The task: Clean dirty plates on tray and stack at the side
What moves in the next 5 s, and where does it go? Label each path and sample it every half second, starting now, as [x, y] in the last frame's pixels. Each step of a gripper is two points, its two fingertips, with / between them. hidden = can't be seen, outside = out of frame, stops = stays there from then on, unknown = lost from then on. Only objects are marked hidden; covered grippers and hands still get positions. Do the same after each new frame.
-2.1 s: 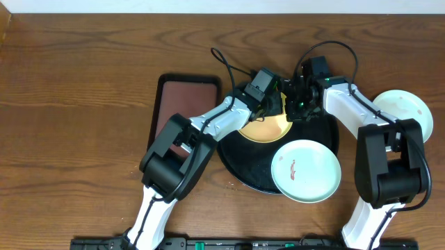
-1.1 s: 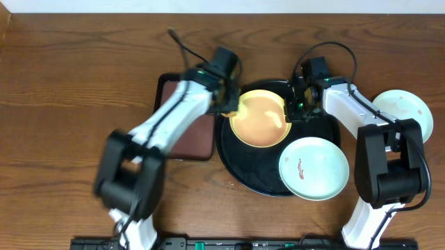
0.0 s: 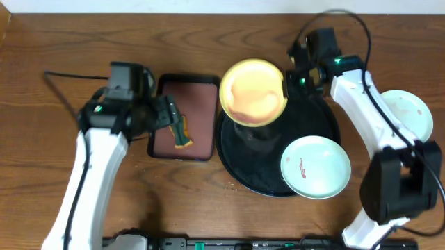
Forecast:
yellow plate: [253, 92] [193, 80] [191, 85] [194, 87] [197, 84] [196, 84] [196, 85] [201, 85] [213, 86] [332, 51] [371, 88]
robot's left gripper: [149, 121]/[177, 111] [135, 124]/[165, 115] stops
robot's right gripper: [283, 86]/[283, 86] [223, 65]/[223, 65] [212, 66]/[212, 66] [207, 69]/[207, 69] [211, 65]/[211, 65] [211, 65]/[211, 65] [210, 70]/[210, 70] [216, 65]/[216, 65] [233, 75]/[233, 75] [376, 64]/[376, 64] [431, 130]/[431, 130]

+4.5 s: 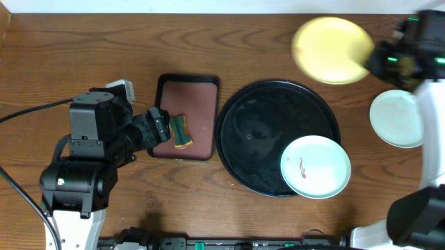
yellow plate: [332, 51] [371, 88] [401, 118] stops
pale green plate: [316, 167] [316, 167] [316, 167] [316, 167] [316, 167] [314, 166] [313, 165] [308, 164] [294, 139] [286, 127] [286, 130]
robot's right gripper: [376, 64]/[376, 64] [431, 130]/[431, 130] [431, 117]/[439, 130] [350, 113]/[365, 119] [332, 158]/[350, 161] [334, 163]/[334, 163] [315, 124]/[318, 125] [338, 153]/[355, 161] [319, 147]/[319, 147] [317, 134]/[327, 137] [315, 120]/[329, 122]

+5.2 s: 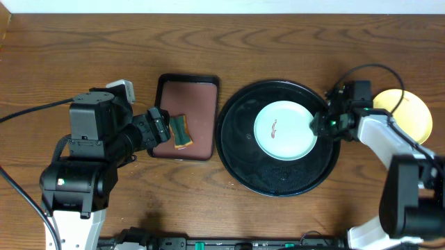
green and orange sponge: [181, 131] [181, 131] [181, 131] [181, 131] [180, 132] [181, 133] [183, 135] [188, 133] [204, 112] [221, 92] [268, 99]
robot's left gripper: [135, 124]/[166, 115] [135, 121]/[165, 112] [158, 132]/[176, 126] [175, 124]/[179, 123] [165, 131]/[182, 126] [185, 145]/[189, 145] [175, 132]/[189, 130] [177, 135]/[183, 133] [184, 134]/[185, 134] [204, 91]/[206, 91] [273, 98]/[275, 98]
robot's right gripper: [311, 126]/[320, 128] [311, 128]/[311, 128] stops

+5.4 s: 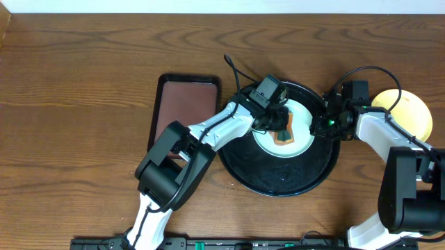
pale green plate: [283, 128] [282, 128] [282, 128] [281, 128] [278, 129] [276, 129] stops
green and orange sponge: [282, 129] [265, 127] [281, 120] [280, 120] [268, 127] [256, 133] [281, 125] [280, 122] [256, 125] [257, 135] [274, 142]
robot's left gripper: [282, 123]/[283, 123] [256, 118]/[257, 118] [282, 107]/[283, 107] [280, 110]/[281, 110] [254, 118]/[255, 118] [250, 128]/[251, 128] [283, 120]/[284, 120] [275, 112]/[276, 112] [247, 123]/[248, 123] [248, 131]/[249, 130] [281, 139]/[282, 139]

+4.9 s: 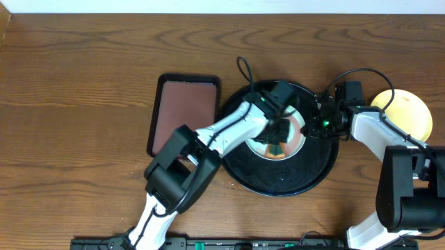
pale green plate: [275, 131] [275, 130] [275, 129] [274, 127] [270, 123] [238, 111] [205, 100] [179, 90] [176, 88] [175, 86] [177, 84]
green and orange sponge: [276, 144] [267, 133] [248, 119] [216, 119] [179, 129] stops
robot's left gripper: [275, 139]/[276, 139] [270, 131]/[271, 131] [243, 117]/[245, 117] [193, 95]/[194, 95] [162, 119]/[184, 116] [127, 105]/[159, 97] [112, 115]/[148, 107] stops
robot's right gripper: [303, 131]/[303, 131] [303, 131]/[303, 131] [303, 131]/[303, 131] [306, 128]/[306, 128] [299, 117]/[299, 117] [250, 74]/[250, 74] [218, 69]/[218, 69] [207, 68]/[207, 68] [203, 64]/[203, 64] [196, 65]/[196, 65] [196, 64]/[196, 64]

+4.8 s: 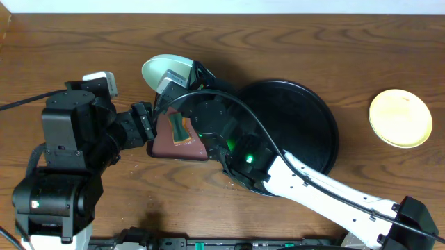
pale green plate: [176, 84] [178, 83] [186, 79] [192, 82] [265, 75] [354, 64] [403, 99] [401, 117] stops
robot's right gripper: [196, 64]/[196, 64] [199, 64]/[199, 64] [207, 62]/[207, 62] [209, 63]/[209, 63] [243, 79]/[243, 79] [389, 79]/[389, 79] [436, 126]/[436, 126] [439, 104]/outside [332, 78]/[367, 78] [304, 128]/[338, 123] [325, 146]/[369, 128]

